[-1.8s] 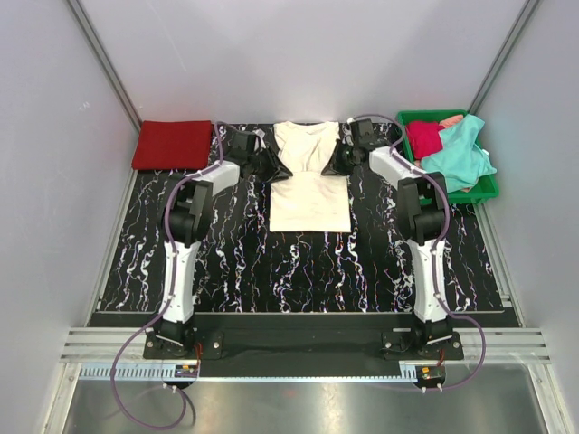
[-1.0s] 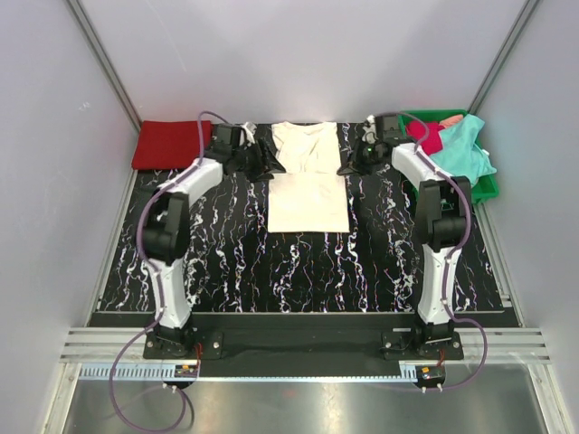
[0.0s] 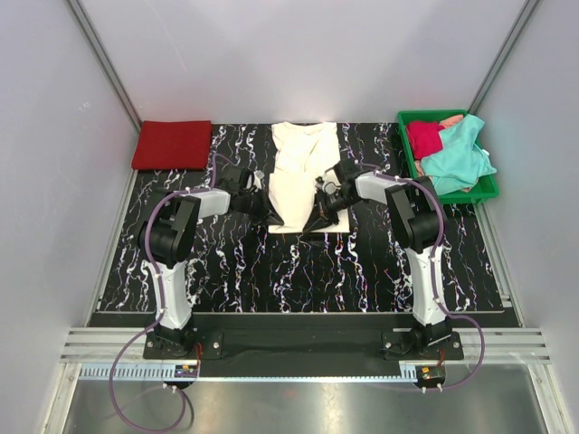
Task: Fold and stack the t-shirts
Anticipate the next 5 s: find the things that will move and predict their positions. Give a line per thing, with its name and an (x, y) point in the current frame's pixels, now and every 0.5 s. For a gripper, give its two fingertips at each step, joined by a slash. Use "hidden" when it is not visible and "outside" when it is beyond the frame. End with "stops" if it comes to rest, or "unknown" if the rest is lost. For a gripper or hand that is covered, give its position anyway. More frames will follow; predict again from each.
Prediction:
cream t-shirt: (308, 178) (308, 178) (306, 182) (306, 183) (306, 183) (306, 183) (304, 207) (303, 232) (306, 270) (304, 261) (302, 241)
robot's left gripper: (282, 223)/(283, 222) (283, 224)/(283, 223) (270, 225)/(284, 220) (261, 245)/(274, 236) (265, 240)/(275, 229) (269, 234)/(274, 229) (272, 232)/(273, 231) (270, 291)/(271, 291) (272, 337)/(273, 337) (272, 310)/(273, 310) (264, 249)/(264, 249)
robot's right gripper: (305, 231)/(305, 231) (340, 236)/(340, 236) (351, 233)/(359, 240) (346, 230)/(354, 240) (343, 229)/(350, 237) (341, 229)/(348, 237) (344, 235)/(344, 235) (350, 282)/(350, 282) (361, 320)/(361, 320) (357, 303)/(357, 303) (349, 239)/(349, 239)

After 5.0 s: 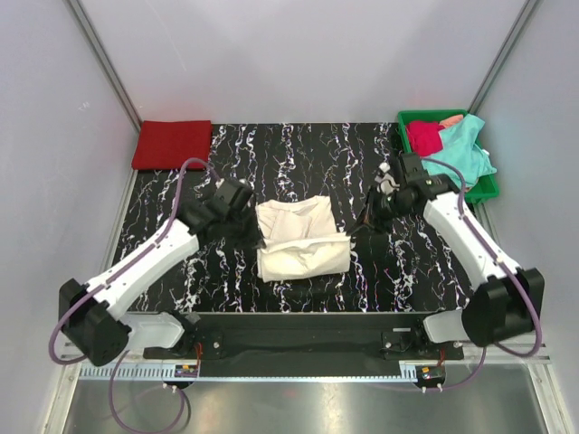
cream t-shirt: (302, 240) (300, 231) (299, 219) (299, 219) (299, 219) (299, 219) (294, 230) (279, 256) (272, 266) stops
robot's left gripper: (263, 246)/(264, 245) (261, 215)/(262, 214) (260, 200)/(265, 198) (251, 165)/(263, 161) (253, 191)/(273, 186) (254, 203)/(275, 200) (261, 220)/(281, 218) (261, 229)/(285, 226) (295, 239)/(313, 240) (291, 250)/(304, 251) (298, 251)/(298, 251)
robot's right gripper: (348, 235)/(348, 235) (338, 199)/(338, 199) (333, 180)/(333, 181) (337, 163)/(342, 167) (324, 176)/(335, 181) (325, 178)/(335, 183) (320, 195)/(328, 200) (314, 259)/(323, 266) (331, 241)/(335, 245) (328, 242)/(331, 245) (320, 250)/(320, 251)

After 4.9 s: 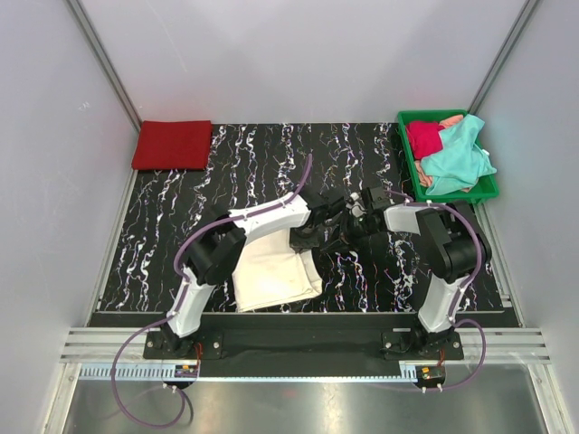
cream t-shirt: (272, 266) (274, 266) (274, 266) (280, 265) (280, 265) (280, 265) (280, 265) (282, 266) (287, 264) (297, 252) (307, 240)
robot's left gripper: (298, 251)/(298, 251) (297, 244)/(297, 244) (299, 245)/(299, 245) (309, 243)/(309, 243) (308, 249)/(309, 249) (300, 226)/(315, 227) (284, 242)/(292, 241) (312, 234)/(317, 233) (311, 219)/(322, 217) (266, 192)/(287, 191) (250, 212)/(274, 208)
robot's right gripper: (322, 249)/(323, 250) (302, 250)/(302, 250) (296, 252)/(296, 252) (296, 252)/(296, 252) (298, 251)/(298, 251) (320, 237)/(322, 238) (301, 262)/(301, 262) (314, 287)/(314, 287) (324, 294)/(324, 294) (337, 249)/(337, 249) (338, 190)/(347, 193)

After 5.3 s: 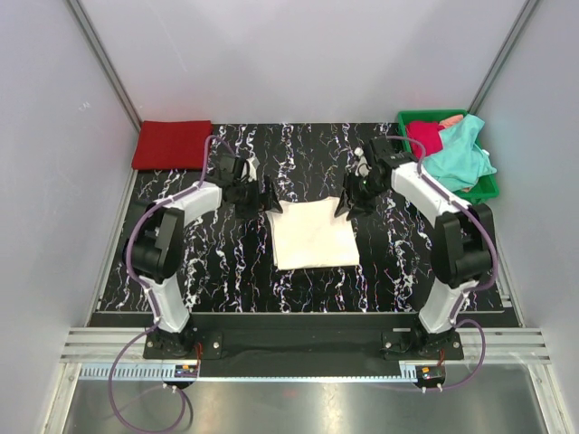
robot's left gripper: (259, 216)/(281, 210) (266, 213)/(285, 208) (229, 219)/(256, 209) (208, 244)/(227, 227) (209, 249)/(226, 231) (222, 256)/(238, 235) (264, 249)/(277, 228) (275, 239)/(284, 216) (267, 233)/(278, 209) (275, 234)/(286, 209) (284, 229)/(291, 208)
robot's right gripper: (336, 216)/(346, 218) (336, 222)/(346, 225) (307, 246)/(330, 233) (300, 287)/(301, 258) (286, 271)/(286, 251) (287, 254)/(287, 254) (286, 234)/(286, 234) (290, 230)/(290, 230) stops

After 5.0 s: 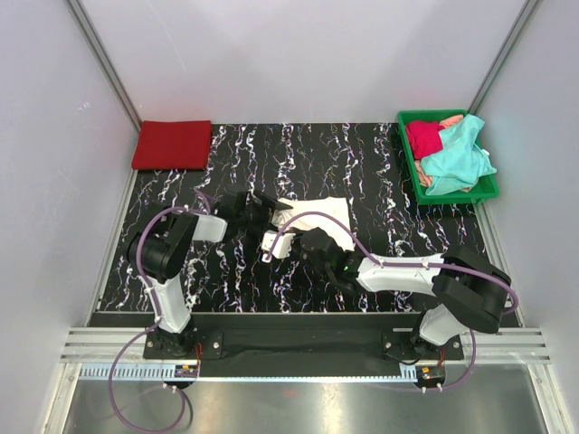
cream t-shirt: (312, 230) (308, 227) (280, 200) (242, 169) (217, 145) (204, 134) (194, 132) (188, 132) (184, 133) (186, 135) (211, 123)
robot's left gripper: (284, 229)/(291, 208) (284, 221)/(284, 220) (268, 192)/(268, 191) (239, 142)/(240, 142) (209, 114)/(210, 115) (197, 113)/(198, 113) (181, 110)/(182, 110) (170, 114)/(170, 114) (159, 116)/(159, 115) (164, 121)/(165, 121) (201, 96)/(202, 96)
robot's right gripper: (292, 229)/(292, 229) (293, 239)/(306, 213) (330, 240)/(358, 220) (340, 250)/(368, 231) (345, 252)/(373, 231) (341, 253)/(367, 232) (331, 249)/(357, 228) (325, 246)/(350, 226) (324, 241)/(350, 222) (323, 237)/(350, 218) (327, 238)/(355, 222)

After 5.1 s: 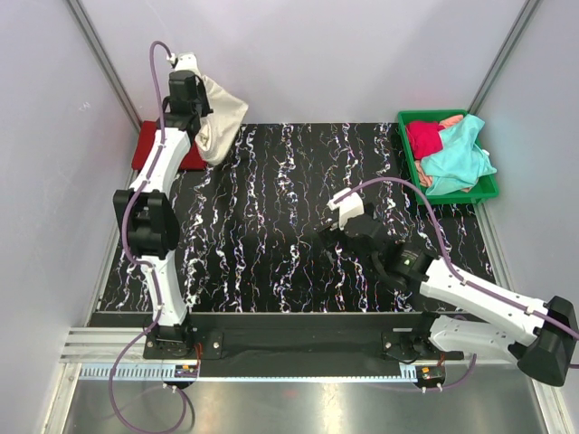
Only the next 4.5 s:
cream t-shirt: (218, 119) (212, 126) (215, 127) (227, 123) (220, 126) (199, 132) (188, 135) (183, 137) (179, 141) (178, 143)
robot's left gripper: (199, 102)/(200, 101) (192, 113)/(192, 113) (210, 111)/(211, 110) (213, 105)/(214, 105) (201, 109)/(201, 109) (176, 117)/(177, 117) (165, 121)/(165, 121) (159, 126)/(160, 125) (134, 129)/(151, 123) (172, 115)/(172, 114)
robot's right gripper: (327, 239)/(356, 223) (322, 242)/(349, 225) (320, 240)/(348, 224) (315, 238)/(342, 222) (314, 238)/(341, 222) (312, 239)/(338, 221) (310, 238)/(336, 221) (312, 238)/(337, 221) stops

